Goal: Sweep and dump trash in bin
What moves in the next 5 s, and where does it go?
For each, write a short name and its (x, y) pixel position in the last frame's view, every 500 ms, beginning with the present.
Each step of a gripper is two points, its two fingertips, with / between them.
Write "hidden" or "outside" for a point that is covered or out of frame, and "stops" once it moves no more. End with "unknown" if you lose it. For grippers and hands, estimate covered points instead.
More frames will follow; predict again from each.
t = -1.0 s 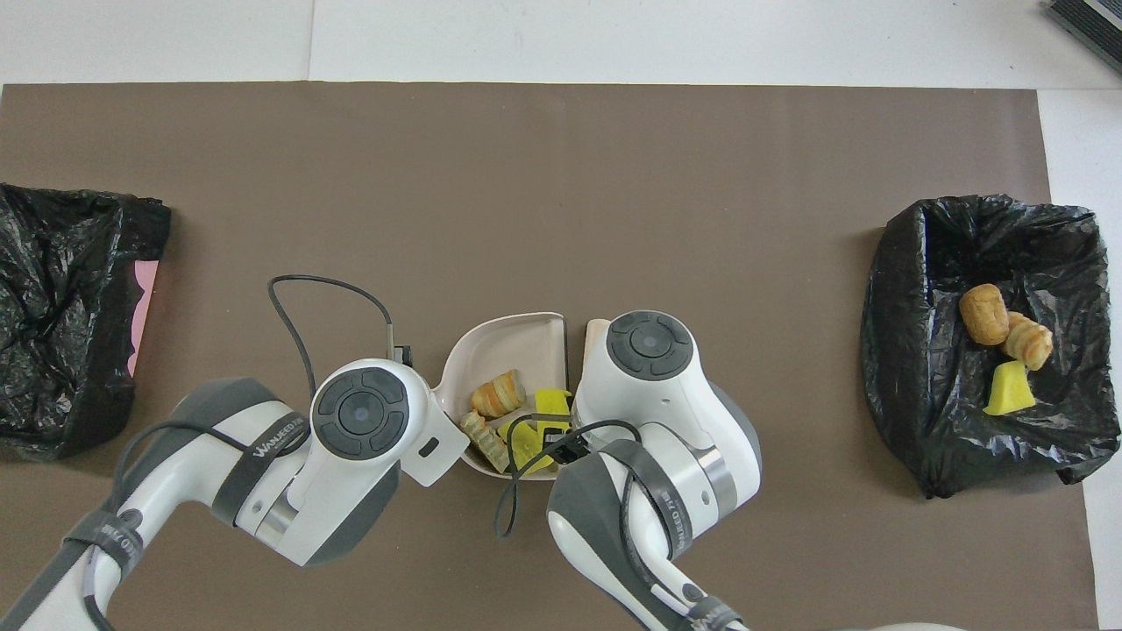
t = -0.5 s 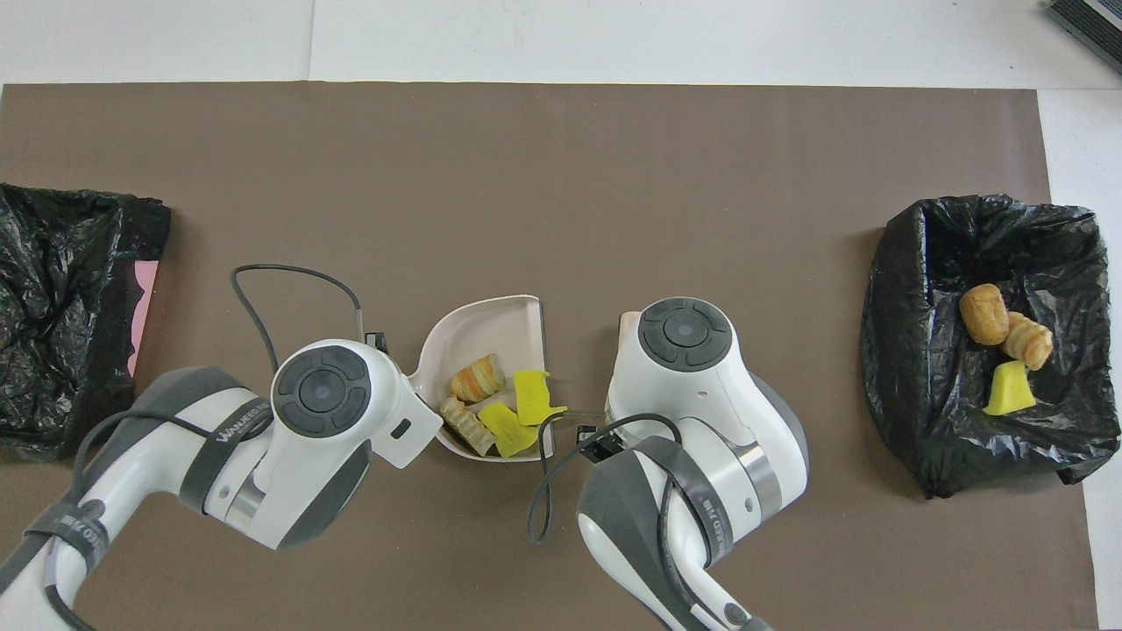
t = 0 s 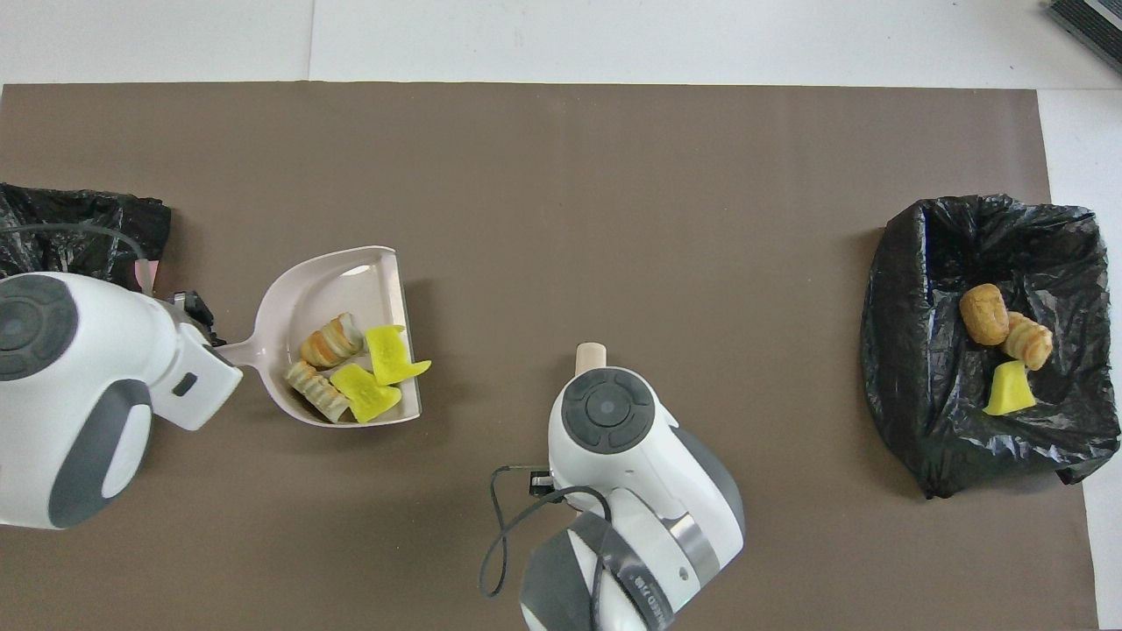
beige dustpan: (333, 340) (147, 316) (20, 296) hidden hidden hidden hidden (33, 296) (193, 234) (351, 222) (446, 229)
beige hand brush: (591, 443) (537, 496) (522, 504) stops
striped croissant: (330, 340) (151, 321) hidden hidden hidden (2, 344) (3, 345) hidden (3, 345) hidden (3, 345)
ridged pastry piece: (317, 391) (133, 377) hidden hidden hidden (42, 368) (53, 371) stops
pointed yellow sponge scrap: (393, 356) (209, 327) (36, 318) hidden (0, 331) hidden hidden hidden hidden hidden hidden
yellow sponge scrap: (365, 393) (191, 372) (22, 367) hidden hidden hidden hidden hidden hidden hidden hidden
robot's left gripper: (223, 368)/(221, 345) (30, 369)/(23, 344) outside outside outside outside outside outside (97, 302)/(81, 281) (308, 314)/(286, 303) (440, 323)/(418, 320)
robot's right gripper: (600, 495)/(581, 494) (551, 546)/(532, 547) (540, 551)/(521, 552) (535, 547)/(515, 548) (554, 537)/(485, 541) (619, 476)/(537, 469) (748, 384)/(661, 384) (922, 313)/(835, 329) (994, 305)/(905, 312) (1087, 296)/(996, 297) (1102, 285)/(1007, 283)

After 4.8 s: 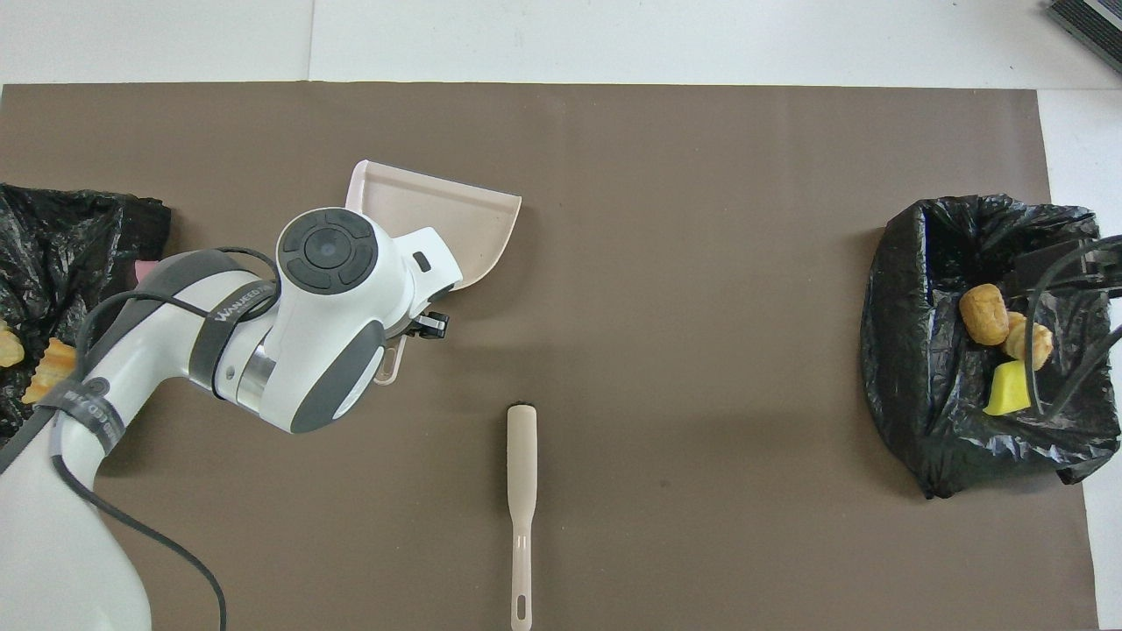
beige dustpan: (428, 231) (479, 225) (503, 221) (503, 225) stops
robot's left gripper: (407, 324)/(386, 319) (493, 315)/(471, 314) (513, 299)/(492, 300) (516, 299)/(486, 299) (487, 278)/(418, 277) (331, 295)/(247, 284) (185, 297)/(84, 281) (90, 288)/outside (87, 283)/outside (88, 288)/outside (89, 292)/outside
robot's right gripper: (1108, 284)/(1013, 284) (1101, 286)/(1005, 284) (1101, 286)/(1005, 284) (1101, 286)/(1005, 284) (1101, 286)/(1005, 284) (1101, 286)/(1006, 284) (1083, 286)/(988, 287) (940, 263)/(855, 278) (1032, 252)/(942, 258) (1113, 288)/(1012, 284) outside/(1024, 289)

